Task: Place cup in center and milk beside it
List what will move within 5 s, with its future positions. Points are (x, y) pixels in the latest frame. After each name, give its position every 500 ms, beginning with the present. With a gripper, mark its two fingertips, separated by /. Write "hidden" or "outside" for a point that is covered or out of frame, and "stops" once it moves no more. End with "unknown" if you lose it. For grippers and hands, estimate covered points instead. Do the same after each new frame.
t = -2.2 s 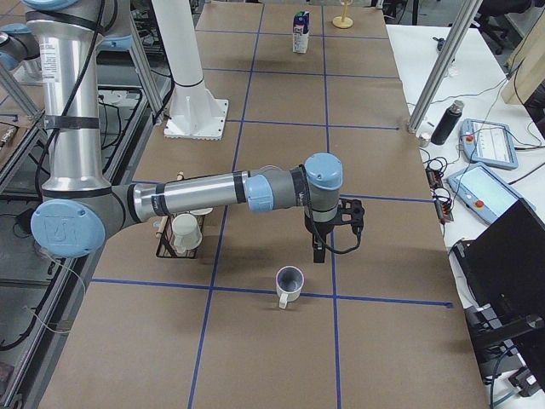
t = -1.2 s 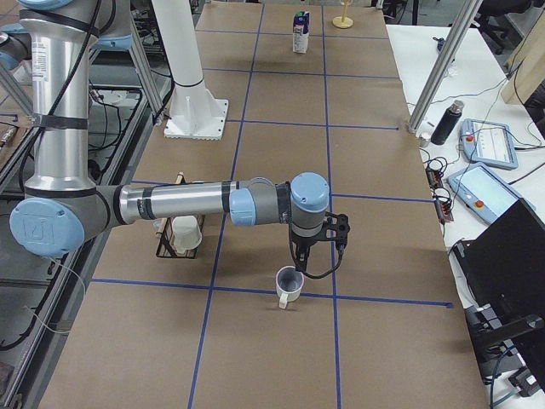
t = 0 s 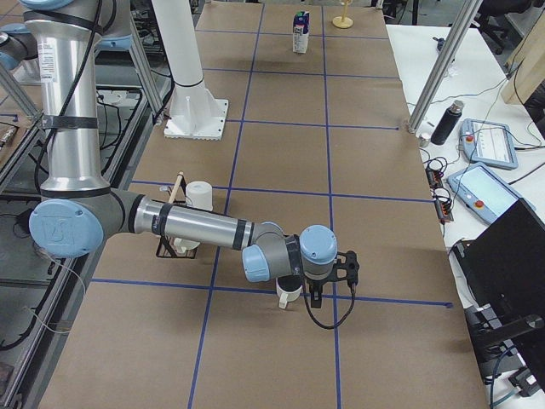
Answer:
white mug with dark interior: (290, 285) (290, 285) (290, 285) (290, 285) (298, 255) (318, 187) (320, 143) (319, 121) stops
right gripper: (313, 308)/(319, 308) (293, 314)/(300, 314) (282, 315)/(289, 315) (284, 310)/(291, 310) (296, 274)/(304, 273) (322, 199)/(330, 197) (324, 151)/(331, 148) (322, 125)/(327, 122) (323, 120)/(328, 116) (330, 118)/(334, 115) (330, 124)/(333, 122)

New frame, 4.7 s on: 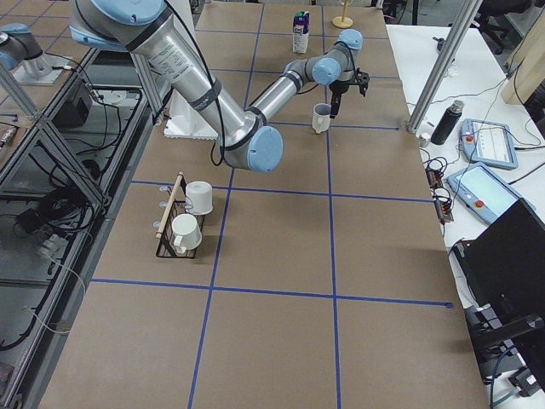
blue and white milk carton: (301, 32) (301, 32) (301, 32) (301, 32) (301, 35) (308, 48) (316, 60) (316, 74) (316, 88) (316, 95) (316, 95)
right gripper: (332, 118)/(336, 115) (329, 127)/(332, 125) (325, 136)/(329, 134) (322, 144)/(326, 143) (320, 154)/(324, 152) (318, 178)/(323, 176) (316, 201)/(322, 200) (315, 206)/(322, 205) (315, 211)/(321, 209) (314, 218)/(321, 216) (315, 227)/(322, 225)
left gripper: outside outside outside (300, 18)/(301, 14) (301, 21)/(302, 17) (310, 32)/(311, 29) (318, 43)/(319, 40) (319, 56)/(320, 52) (319, 68)/(320, 65) (318, 63)/(319, 59) (317, 41)/(317, 38)

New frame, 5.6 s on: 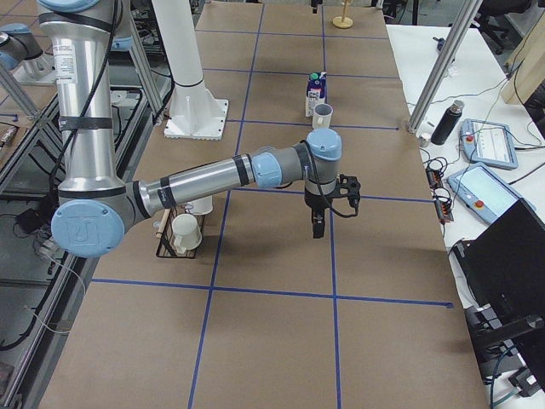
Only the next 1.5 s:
right gripper: (315, 238)/(322, 237) (310, 245)/(317, 244) (305, 251)/(312, 250) (299, 256)/(307, 256)

